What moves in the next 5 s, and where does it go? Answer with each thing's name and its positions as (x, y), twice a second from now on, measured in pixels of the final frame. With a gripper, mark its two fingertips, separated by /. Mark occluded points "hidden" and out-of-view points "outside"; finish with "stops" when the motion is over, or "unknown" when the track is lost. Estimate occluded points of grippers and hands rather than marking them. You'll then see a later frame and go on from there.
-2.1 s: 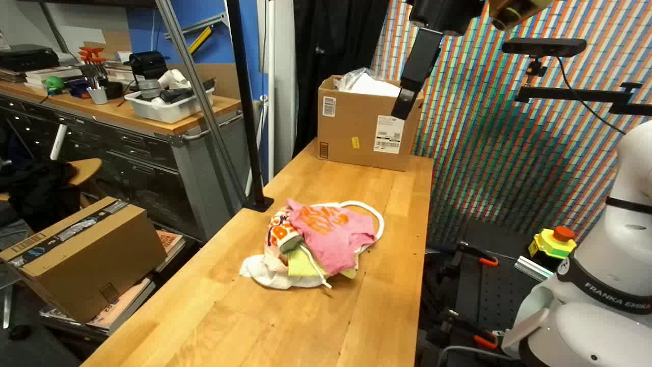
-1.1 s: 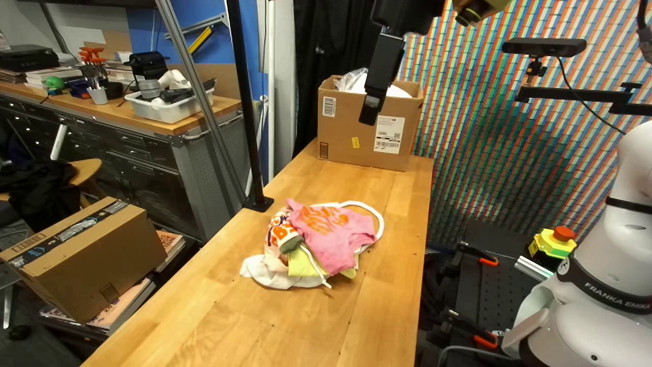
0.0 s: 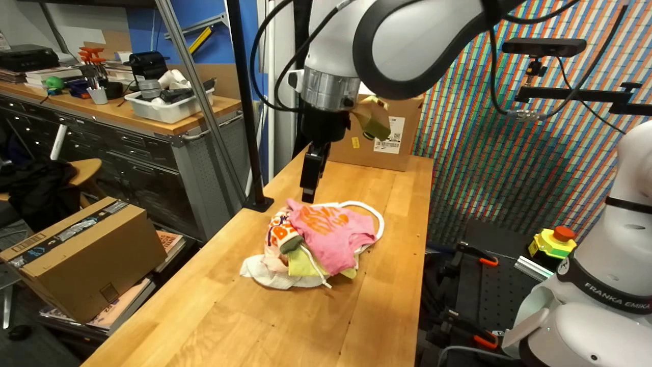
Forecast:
pink cloth with orange print: (332, 233) (332, 233) (332, 233) (332, 233) (332, 233) (332, 233) (335, 232) (337, 224) (336, 202) (336, 173) (343, 147)
peach cloth with orange lettering: (286, 238) (286, 238) (286, 238) (286, 238) (286, 238) (286, 237) (288, 235) (292, 230) (299, 216) (307, 197) (318, 178)
yellow cloth: (321, 258) (321, 258) (321, 258) (321, 258) (321, 258) (321, 258) (321, 257) (324, 255) (329, 250) (333, 245) (333, 242)
gripper: (316, 177)/(308, 201) (312, 192)/(303, 214) (311, 196)/(303, 219) (307, 205)/(298, 228) (306, 210)/(296, 233) (307, 207)/(297, 229) (308, 217)/(303, 229) (316, 209)/(314, 212) (324, 181)/(323, 184) (327, 145)/(326, 148) (334, 112)/(332, 114)

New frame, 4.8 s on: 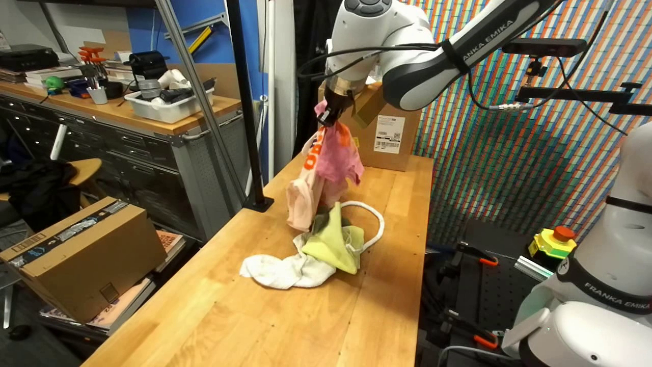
pink cloth with orange print: (337, 151) (351, 141) (366, 131) (393, 139) (407, 147) (410, 155) (408, 173) stops
peach cloth with orange lettering: (312, 183) (329, 170) (345, 156) (369, 161) (378, 168) (378, 173) (377, 176) stops
gripper: (331, 123)/(329, 126) (342, 101)/(339, 104) (365, 98)/(362, 100) (392, 105)/(389, 107) (408, 115)/(406, 117) (410, 119)/(404, 123) (413, 115)/(395, 128) (395, 127)/(373, 142) (382, 158)/(360, 169) (389, 165)/(367, 173) (391, 157)/(370, 165)

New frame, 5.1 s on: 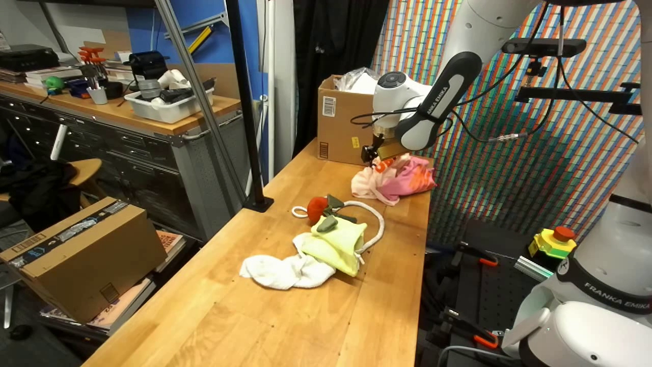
peach cloth with orange lettering: (377, 179) (377, 180) (376, 181) (376, 181) (371, 181) (359, 178) (343, 171) (328, 165) (326, 172) (329, 177) (330, 177)
gripper: (392, 157)/(371, 165) (396, 161)/(374, 168) (397, 166)/(375, 172) (390, 173)/(378, 177) (381, 173)/(379, 174) (362, 157)/(360, 158) (345, 142)/(343, 142) (334, 135)/(332, 135) (340, 138)/(335, 138) (350, 139)/(331, 140) (346, 153)/(323, 159)

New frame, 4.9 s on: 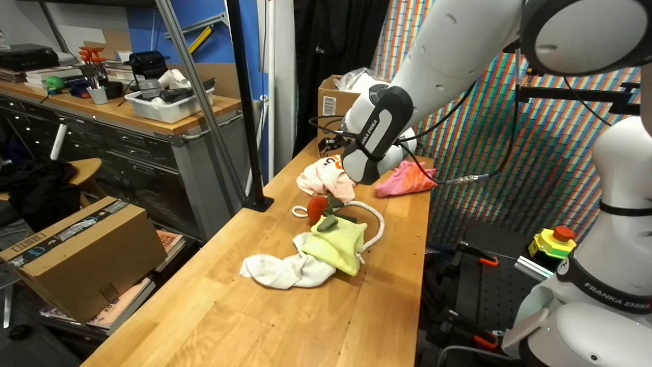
yellow cloth: (334, 244) (334, 244) (334, 244) (334, 244) (334, 244) (334, 246) (334, 247) (331, 244) (326, 239) (320, 235) (290, 244)
gripper: (348, 148)/(324, 153) (347, 168)/(325, 178) (349, 198)/(331, 215) (349, 215)/(336, 235) (354, 220)/(343, 242) (355, 228)/(344, 251) (353, 239)/(344, 260) (348, 249)/(345, 255) (342, 246)/(341, 249) (319, 235)/(318, 237) (290, 245)/(289, 248)

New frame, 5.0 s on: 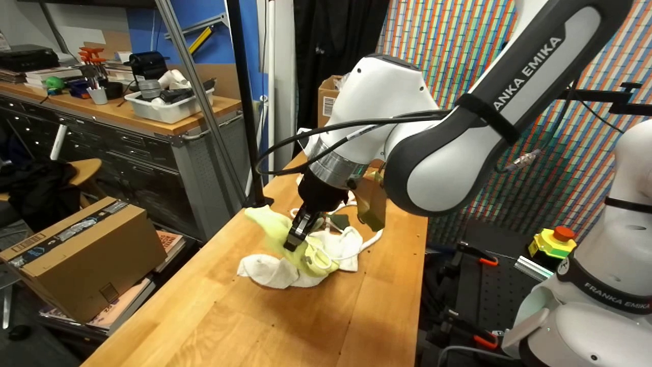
yellow cloth: (290, 244) (255, 281) (232, 279) (220, 298) (212, 327) (185, 340) (141, 345) (139, 357) (173, 341) (182, 332) (185, 326)
white rope: (344, 236) (340, 248) (337, 249) (336, 249) (327, 254) (324, 255) stops
gripper: (290, 245)/(289, 248) (265, 272)/(263, 275) (239, 273)/(237, 276) (223, 290)/(220, 294) (221, 325)/(219, 330) (192, 323)/(191, 330) (142, 325)/(139, 331) (122, 325)/(118, 331) (156, 298)/(147, 316) (176, 271)/(152, 316) (183, 255)/(149, 301)

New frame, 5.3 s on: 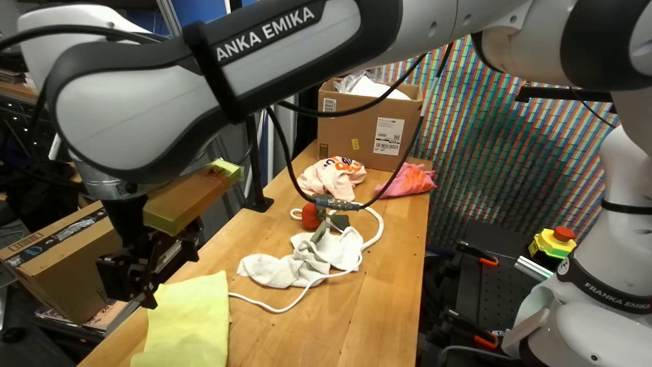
gripper: (193, 259)/(155, 301) (239, 269)/(209, 308) (309, 255)/(296, 289) (354, 265)/(353, 298) (359, 267)/(364, 298) (347, 253)/(350, 282) (327, 251)/(327, 279) (310, 253)/(308, 280) (304, 251)/(301, 277) (304, 253)/(300, 279) (303, 257)/(301, 271)

